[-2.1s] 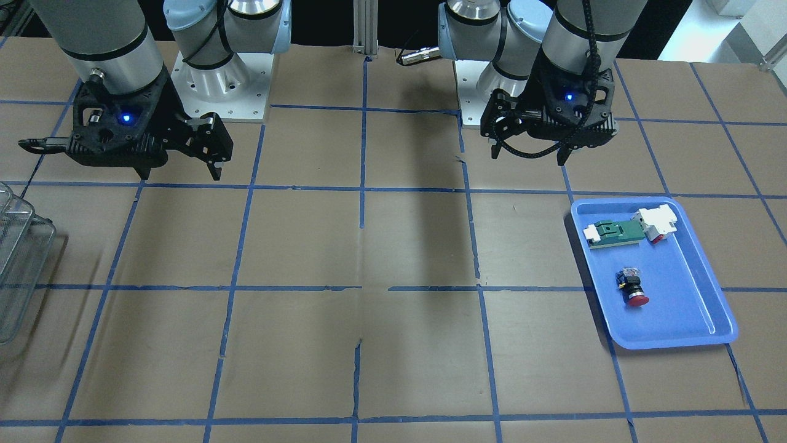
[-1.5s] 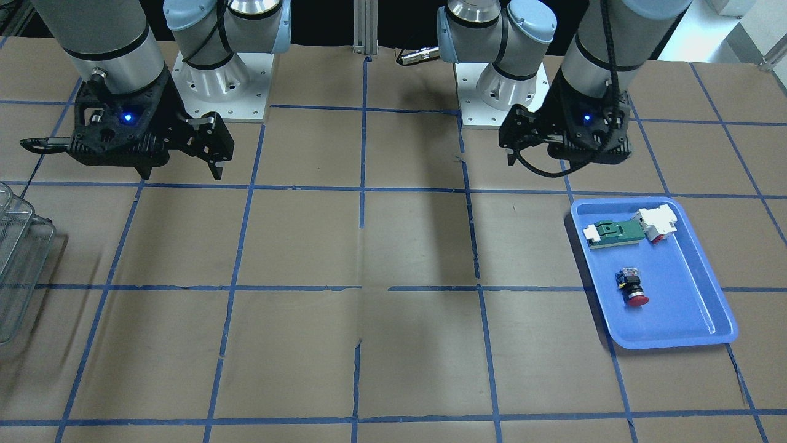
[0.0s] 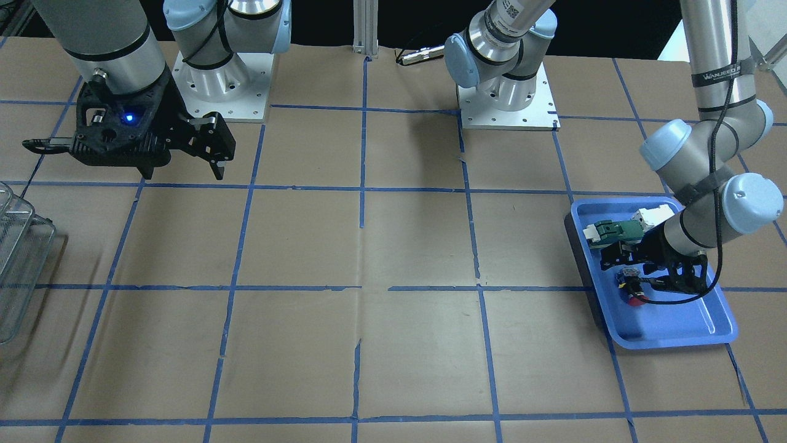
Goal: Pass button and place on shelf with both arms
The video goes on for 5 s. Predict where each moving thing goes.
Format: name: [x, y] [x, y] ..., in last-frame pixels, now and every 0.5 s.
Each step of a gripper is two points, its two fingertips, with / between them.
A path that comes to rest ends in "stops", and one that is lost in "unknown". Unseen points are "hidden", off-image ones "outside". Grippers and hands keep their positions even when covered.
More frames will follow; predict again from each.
red-capped push button: [632, 287] [632, 287] [626, 289] [583, 287] [463, 265] [356, 239] [281, 204] [238, 172] [225, 160] [218, 153] [219, 154]
robot's left gripper: [641, 270]/[602, 266] [635, 278]/[607, 275] [635, 283]/[617, 278] [600, 290]/[583, 276] [474, 282]/[464, 263] [361, 255]/[359, 234] [290, 225]/[292, 203] [248, 199]/[253, 179] [233, 187]/[237, 167] stops
robot's right gripper: [218, 175]/[152, 174] [218, 175]/[152, 175] [218, 175]/[152, 175] [206, 172]/[138, 180] [166, 167]/[98, 190] [135, 158]/[77, 201] [152, 126]/[111, 180] [178, 110]/[156, 160] [194, 112]/[174, 163] [213, 109]/[192, 160] [218, 115]/[198, 167]

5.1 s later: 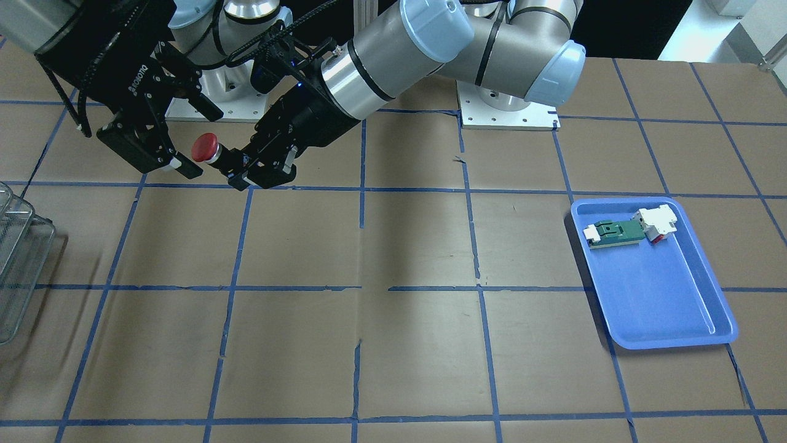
red-capped push button: [219, 154] [220, 155] [221, 155] [221, 155] [214, 160] [196, 173] [107, 212] [4, 253] hidden hidden hidden
robot's left gripper: [231, 186]/[235, 166] [233, 186]/[237, 166] [233, 186]/[237, 166] [234, 187]/[237, 167] [234, 189]/[238, 162] [256, 205]/[258, 159] [332, 237]/[318, 189] [423, 242]/[393, 196] [525, 209]/[479, 170] [565, 185]/[506, 165] [569, 166]/[512, 164]
robot's right gripper: [219, 118]/[199, 171] [226, 125]/[205, 179] [226, 126]/[206, 180] [225, 140]/[213, 175] [225, 147]/[216, 171] [220, 150]/[211, 174] [103, 205]/[85, 229] outside outside outside outside

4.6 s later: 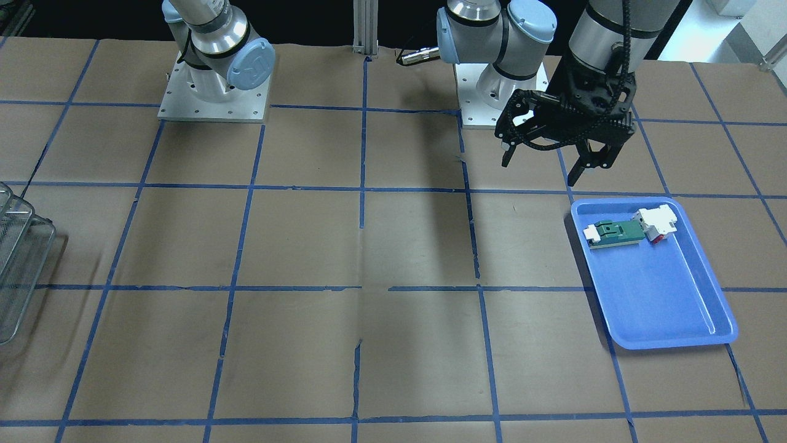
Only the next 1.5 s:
robot's left gripper: [565, 184]/[506, 166] [570, 162]/[513, 163] [565, 149]/[510, 151] [572, 155]/[515, 155]
robot's right gripper: outside outside [101, 158]/[24, 176] [213, 142]/[145, 141]

